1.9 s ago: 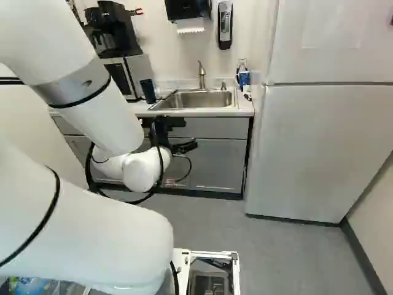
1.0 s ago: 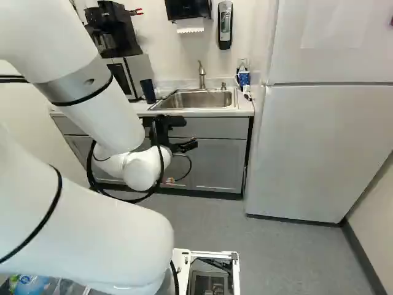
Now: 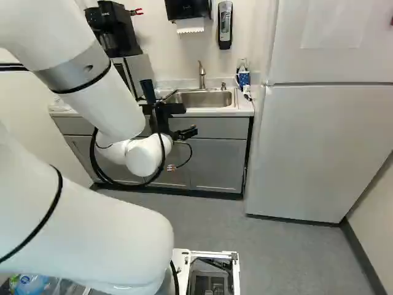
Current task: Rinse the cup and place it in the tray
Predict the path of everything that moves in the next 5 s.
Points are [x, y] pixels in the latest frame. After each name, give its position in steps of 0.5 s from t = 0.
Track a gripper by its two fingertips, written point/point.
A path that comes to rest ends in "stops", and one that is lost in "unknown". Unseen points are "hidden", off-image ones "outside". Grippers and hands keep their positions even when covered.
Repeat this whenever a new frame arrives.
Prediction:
black robot gripper: [196, 128]/[157, 127] [195, 120]/[157, 119] [195, 112]/[156, 111] [195, 103]/[156, 103] [195, 96]/[155, 95] [195, 90]/[155, 90] [195, 84]/[154, 84] [195, 78]/[154, 78] [195, 72]/[153, 72] [195, 66]/[153, 66] [195, 60]/[152, 61]

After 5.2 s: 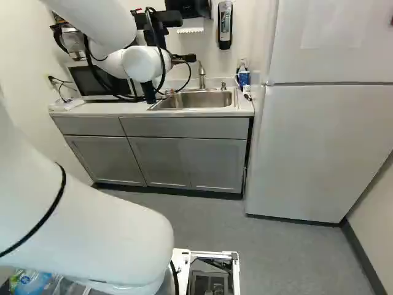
dark blue cup: [148, 92] [148, 92] [148, 92] [148, 92] [146, 92] [140, 94] [139, 96] [139, 98] [133, 100] [130, 101] [128, 103]

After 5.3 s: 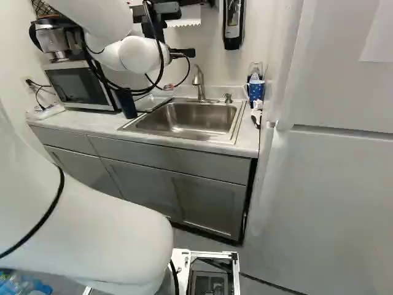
black robot gripper: [195, 52]/[151, 53] [195, 52]/[152, 53] [198, 55]/[158, 57] [200, 60]/[163, 61] [200, 64]/[165, 65] [200, 65]/[166, 66] [200, 66]/[168, 67] [200, 63]/[168, 64] [200, 61]/[168, 62] [199, 61]/[166, 62] [196, 62]/[162, 63]

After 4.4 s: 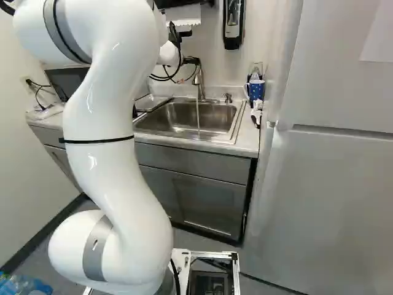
black robot gripper: [199, 61]/[166, 62] [197, 61]/[163, 63] [193, 62]/[158, 63] [191, 63]/[155, 64] [191, 66]/[154, 67] [192, 81]/[160, 83] [193, 96]/[159, 99] [192, 102]/[158, 104] [189, 102]/[154, 105] [179, 102]/[145, 105] [170, 101]/[136, 106]

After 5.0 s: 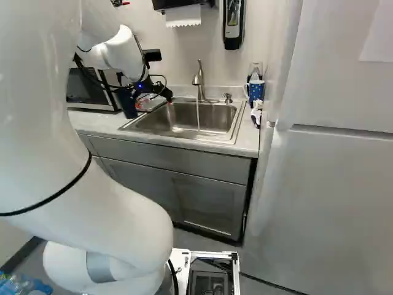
black robot gripper: [170, 101]/[136, 106] [160, 102]/[128, 107] [150, 103]/[118, 108] [142, 103]/[110, 109] [140, 103]/[110, 109] [139, 102]/[110, 107] [139, 100]/[111, 104] [140, 98]/[112, 102] [141, 97]/[112, 101] stops

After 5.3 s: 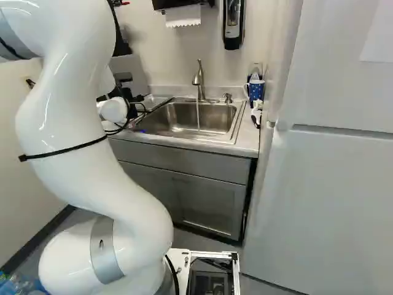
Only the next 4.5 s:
dark blue cup: [127, 103] [127, 103] [133, 101] [138, 98] [144, 97] [152, 97] [161, 98] [170, 101] [178, 104] [187, 106]
black robot gripper: [142, 98]/[115, 100] [136, 100]/[119, 101] [141, 97]/[124, 99] [146, 95]/[130, 97] [153, 93]/[136, 95] [161, 93]/[144, 95] [169, 95]/[153, 96] [178, 98]/[161, 99] [186, 101]/[170, 102] [196, 102]/[179, 103]

